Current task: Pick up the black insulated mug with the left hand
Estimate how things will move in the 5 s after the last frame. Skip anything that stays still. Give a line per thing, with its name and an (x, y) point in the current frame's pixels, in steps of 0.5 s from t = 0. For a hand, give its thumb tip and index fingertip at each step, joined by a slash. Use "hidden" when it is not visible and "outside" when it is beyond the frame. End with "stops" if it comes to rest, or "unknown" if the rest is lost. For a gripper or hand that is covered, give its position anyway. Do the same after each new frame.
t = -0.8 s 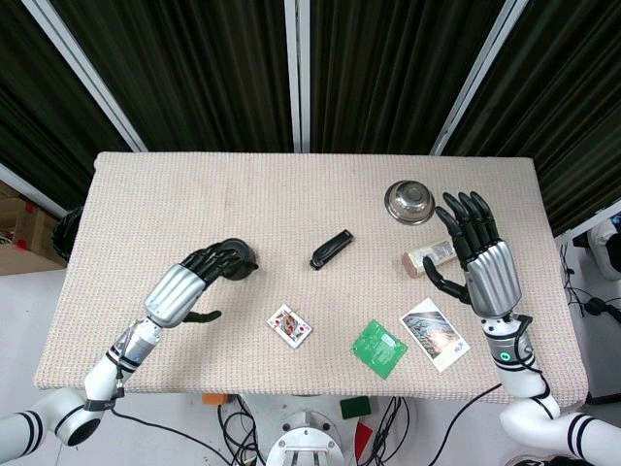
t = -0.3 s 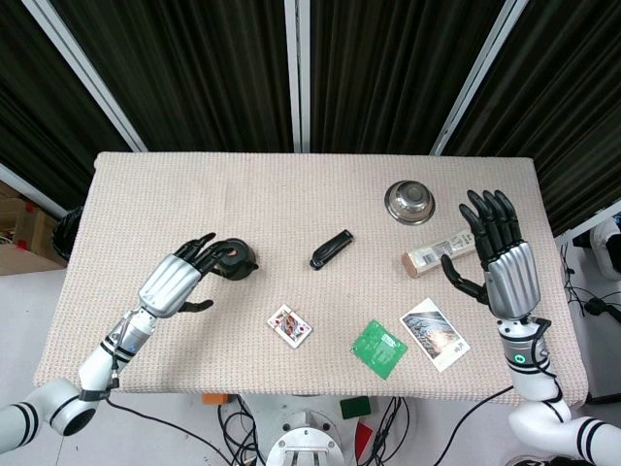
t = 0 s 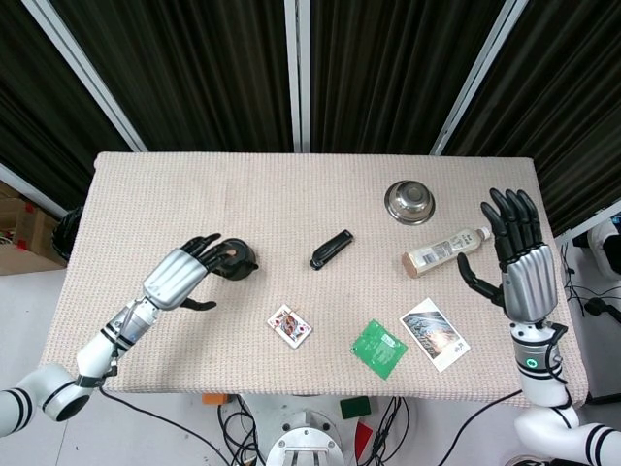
black insulated mug: (234, 259) (234, 259) (234, 259) (232, 260) (229, 262) (229, 263) (228, 264) (226, 270) (217, 280) (224, 280) (223, 270)
left robot hand: (214, 304)/(230, 255) (225, 304)/(234, 265) (218, 302)/(225, 266) (216, 303)/(221, 267) (218, 305)/(223, 270) (218, 305)/(226, 274) (218, 305)/(227, 278) (218, 301)/(223, 278) (231, 289)/(222, 273) (241, 287)/(224, 270) (239, 267)/(219, 259)
right robot hand: (461, 255)/(484, 204) (471, 255)/(493, 204) (479, 250)/(505, 199) (484, 248)/(512, 196) (482, 248)/(509, 196) (481, 248)/(507, 197) (485, 247)/(510, 196) (486, 247)/(513, 195) (483, 251)/(520, 195) (487, 249)/(525, 193) (489, 249)/(528, 193)

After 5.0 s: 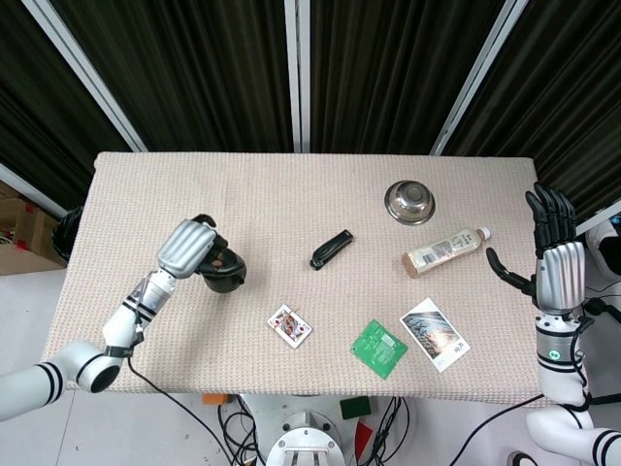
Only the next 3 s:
black insulated mug: (223, 270) (214, 258) (214, 256) (214, 253) (207, 247) (200, 239) (199, 238)
left robot hand: (239, 267)/(219, 259) (242, 255)/(213, 248) (236, 253)/(211, 245) (231, 249)/(209, 243) (228, 241)/(209, 241) stops

